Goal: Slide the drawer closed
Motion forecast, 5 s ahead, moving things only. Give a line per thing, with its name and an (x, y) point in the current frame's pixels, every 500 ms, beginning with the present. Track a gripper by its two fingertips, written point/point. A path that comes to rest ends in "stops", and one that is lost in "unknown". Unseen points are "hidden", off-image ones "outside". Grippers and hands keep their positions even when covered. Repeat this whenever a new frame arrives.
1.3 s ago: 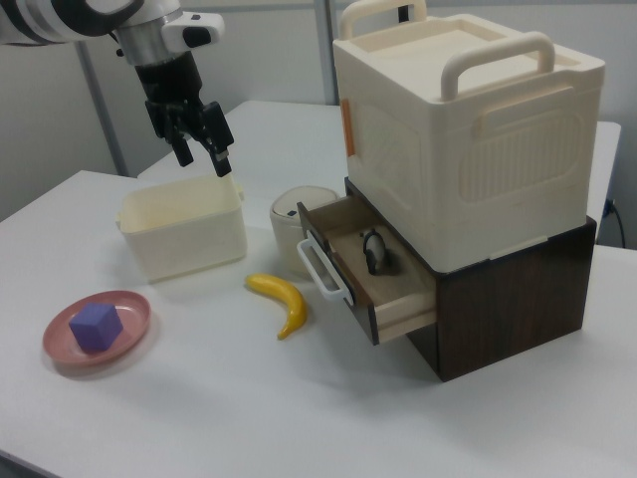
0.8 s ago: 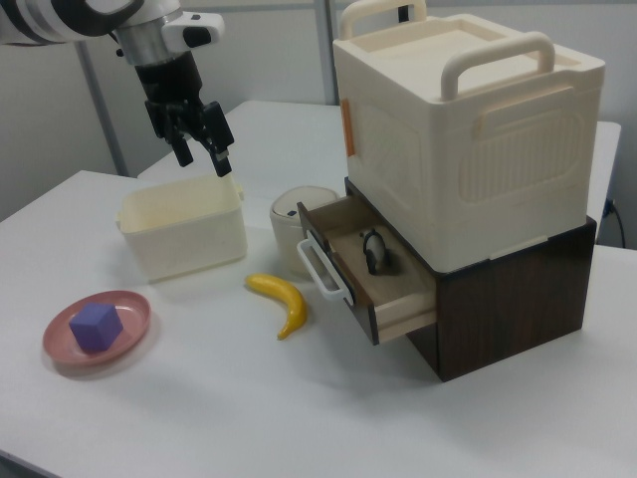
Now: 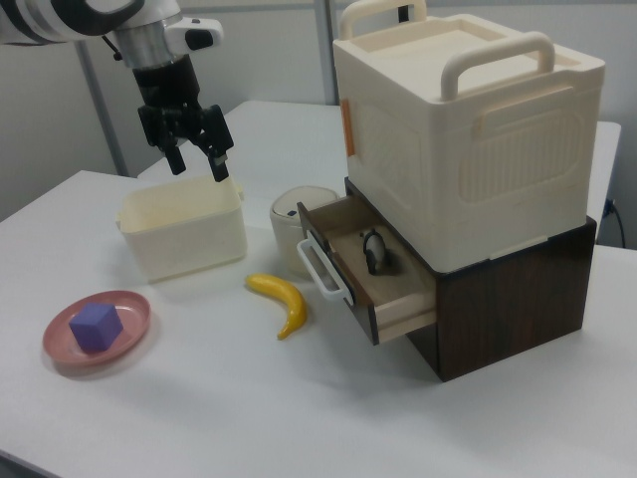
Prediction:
dark wooden drawer with white handle: (380, 267) (380, 267) (380, 267) (380, 267) (380, 267) (380, 267) (394, 262) (413, 256) (432, 250) stops
gripper: (221, 178)/(182, 173) (216, 184)/(181, 178) (208, 194)/(176, 189) (201, 216)/(201, 216) (256, 245)/(256, 245) (275, 290)/(275, 290) (303, 297)/(303, 297) (337, 293)/(337, 292) (372, 280)/(371, 280) (380, 277)/(380, 277) (359, 272)/(358, 272)

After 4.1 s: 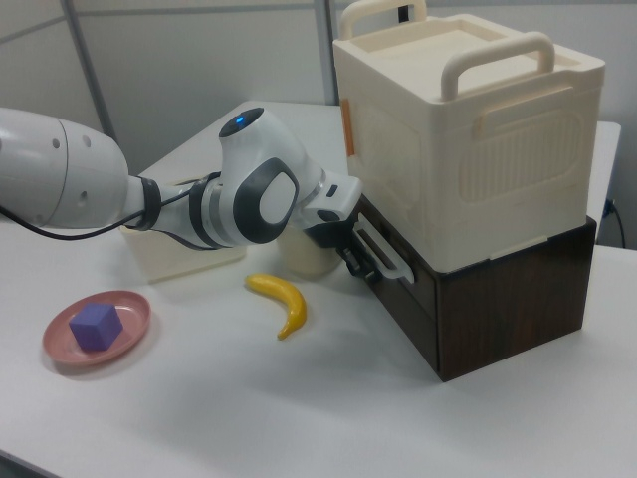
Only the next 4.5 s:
gripper: (377, 279)/(377, 279) (380, 277)/(380, 277) (343, 272)/(343, 271) (260, 228)/(259, 228) (199, 199)/(198, 199) (190, 184)/(187, 183) (222, 171)/(183, 161) (230, 173)/(192, 159) (227, 177)/(190, 163) (215, 178)/(181, 161)

